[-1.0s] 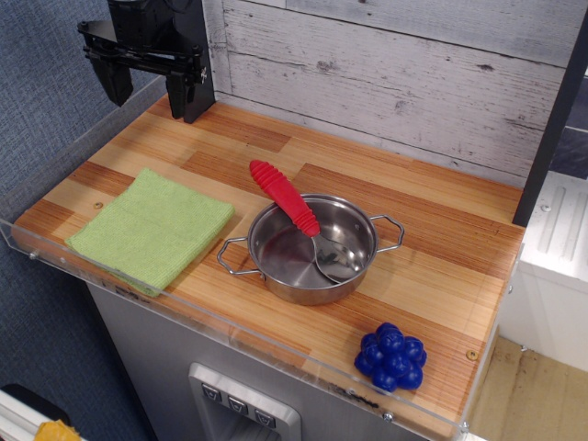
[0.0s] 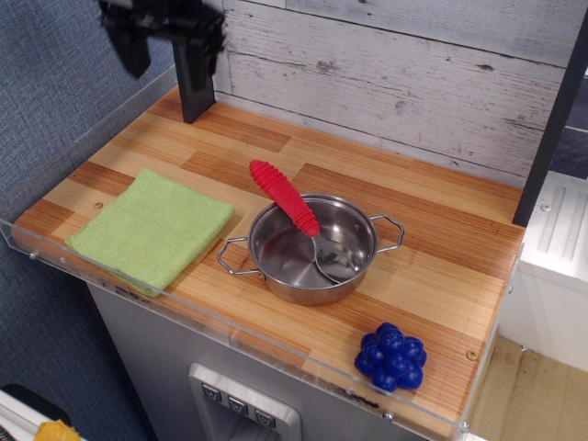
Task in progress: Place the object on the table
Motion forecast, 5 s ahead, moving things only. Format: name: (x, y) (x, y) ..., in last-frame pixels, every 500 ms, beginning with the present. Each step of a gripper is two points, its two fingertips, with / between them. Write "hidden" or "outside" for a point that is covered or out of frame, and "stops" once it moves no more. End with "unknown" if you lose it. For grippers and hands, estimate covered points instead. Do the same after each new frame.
blue toy berry cluster: (390, 357) (390, 357) (390, 357) (390, 357) (390, 357) (391, 357) (392, 356) (385, 319) (378, 259) (391, 176) (427, 164)
black robot gripper: (137, 76)/(198, 89) (200, 98)/(266, 120) (258, 188)/(322, 225) (305, 255)/(368, 300) (352, 322)/(414, 376) (363, 336)/(418, 384) (373, 341)/(416, 379) (367, 306)/(410, 339) (359, 247)/(405, 275) (366, 168)/(416, 183) (402, 161)/(451, 168)

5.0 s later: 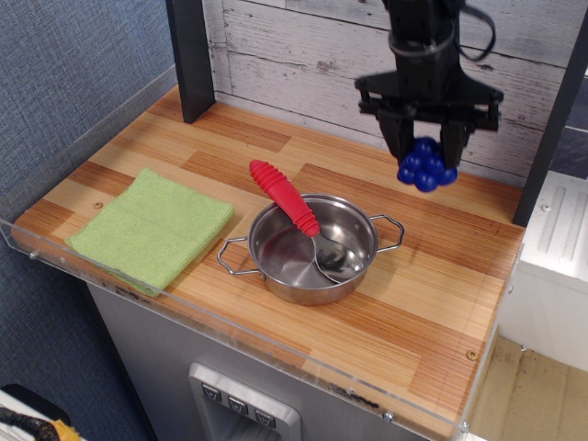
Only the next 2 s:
blue toy berry cluster: (427, 164) (419, 181) (412, 197) stops
black robot gripper: (402, 161)/(451, 168) (395, 176)/(447, 184) (388, 191)/(443, 199) (380, 177)/(443, 185) (352, 143)/(424, 154)

